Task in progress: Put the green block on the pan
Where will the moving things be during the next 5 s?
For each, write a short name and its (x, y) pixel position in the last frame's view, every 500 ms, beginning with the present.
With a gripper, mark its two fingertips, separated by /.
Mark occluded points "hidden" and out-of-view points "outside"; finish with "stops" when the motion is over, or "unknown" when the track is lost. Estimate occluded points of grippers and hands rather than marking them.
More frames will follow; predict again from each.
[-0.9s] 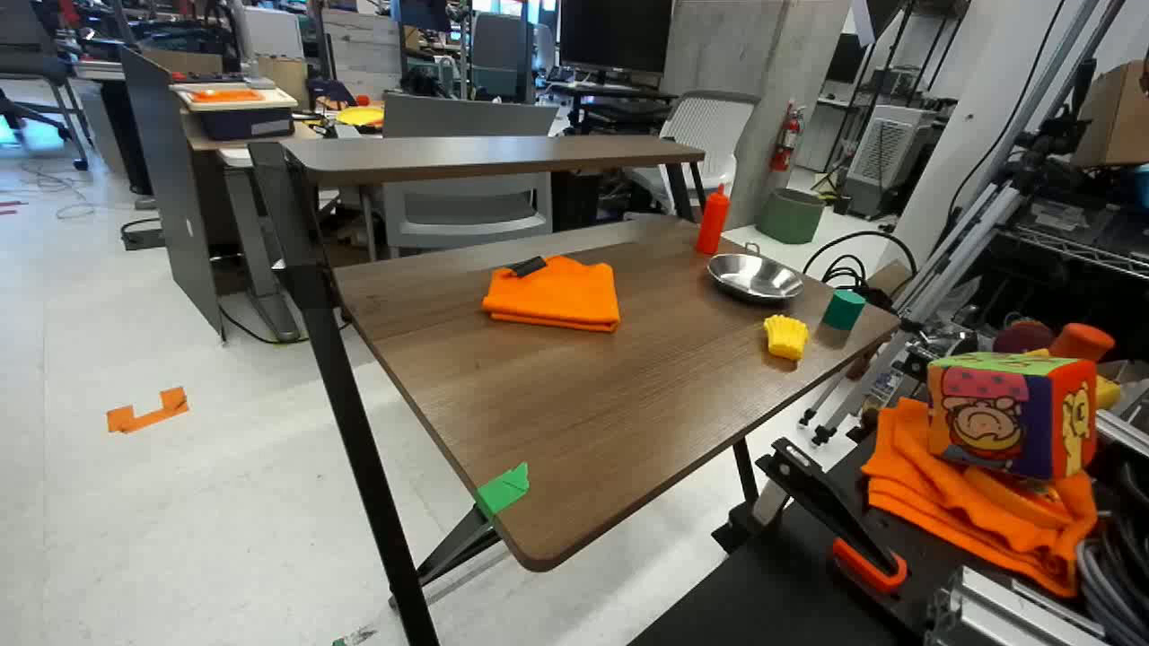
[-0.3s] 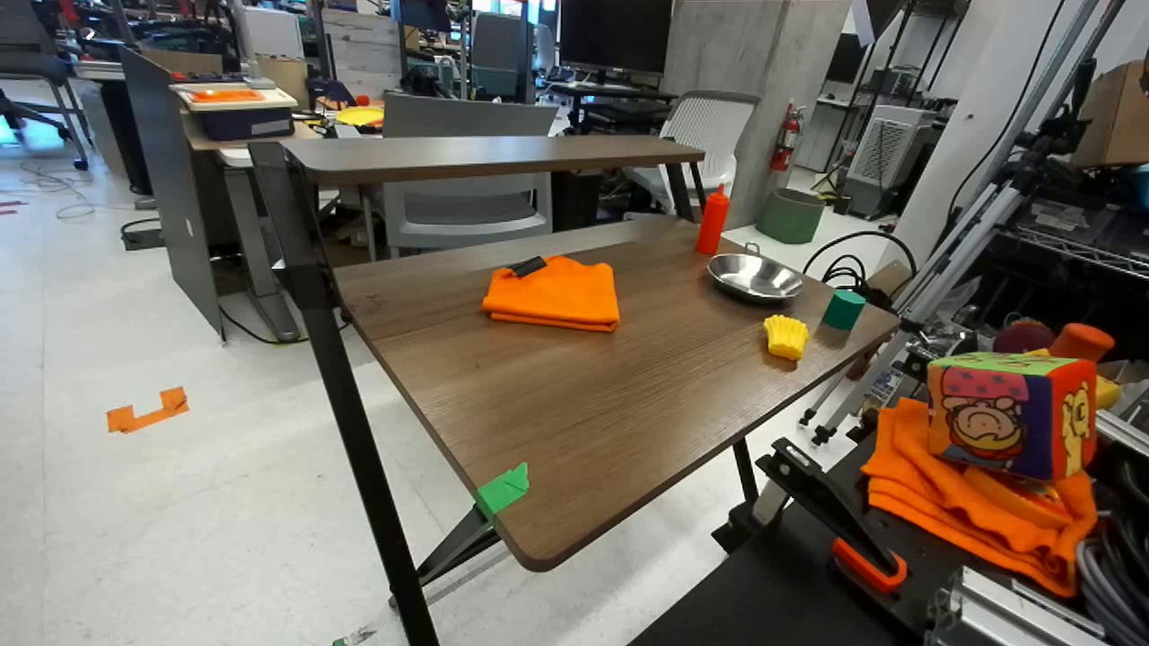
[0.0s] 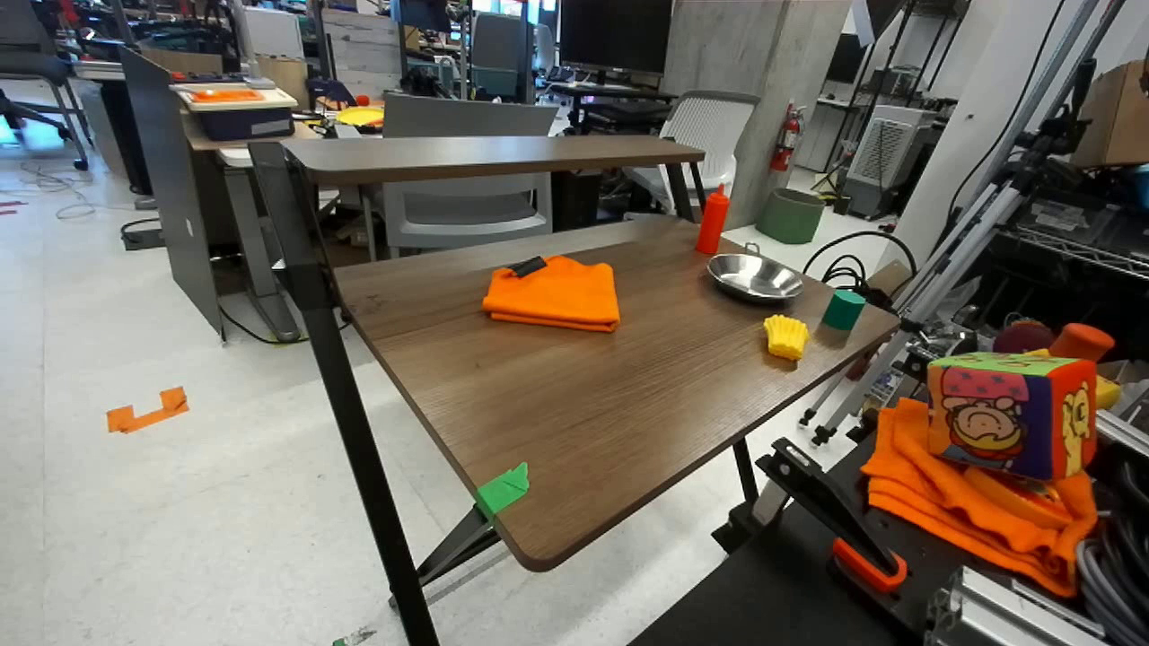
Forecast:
green block: (844, 309) (844, 309) (844, 309) (844, 309) (844, 309) (844, 309) (844, 309) (844, 309) (846, 309) (846, 280) (823, 224)
gripper: outside outside (1089, 80)/(1045, 97) (988, 169)/(949, 185) (894, 215)/(861, 227) (855, 259)/(828, 273) (855, 283)/(826, 298) (864, 293)/(830, 308) (860, 307)/(835, 317) (858, 289)/(838, 295) (838, 221)/(816, 222)

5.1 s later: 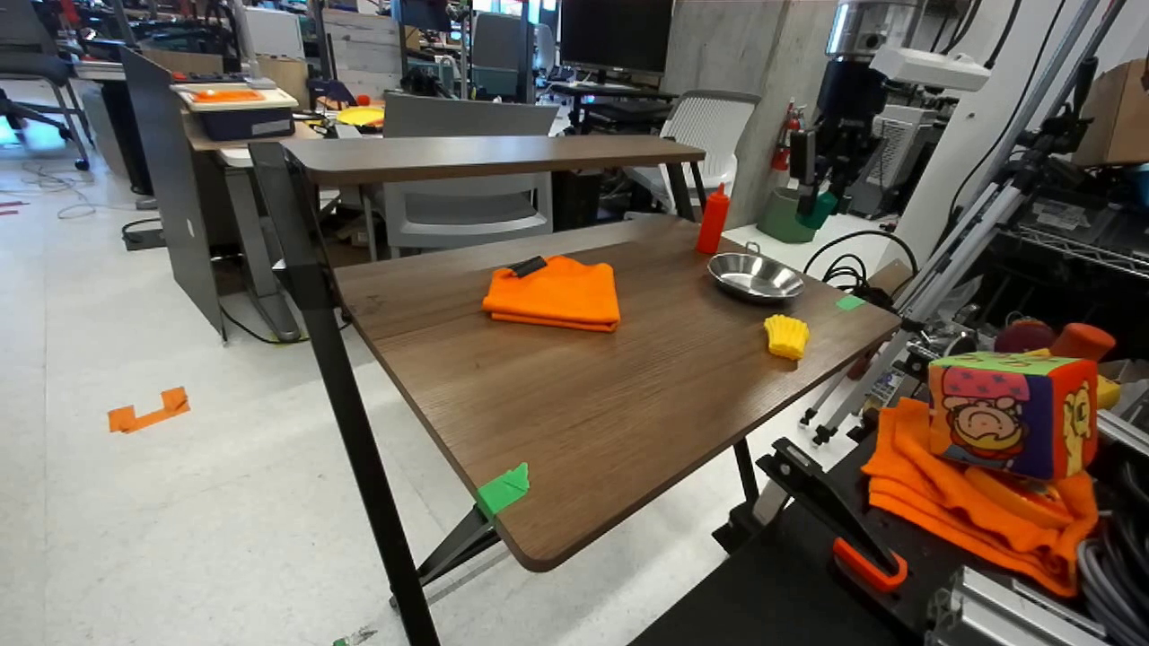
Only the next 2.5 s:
green block: (815, 208) (776, 224) (753, 252) (745, 273) stops
gripper: (828, 215)/(806, 216) (785, 230)/(763, 231) (765, 259)/(744, 261) (758, 276)/(737, 279) (775, 250)/(738, 255) (805, 225)/(766, 232)

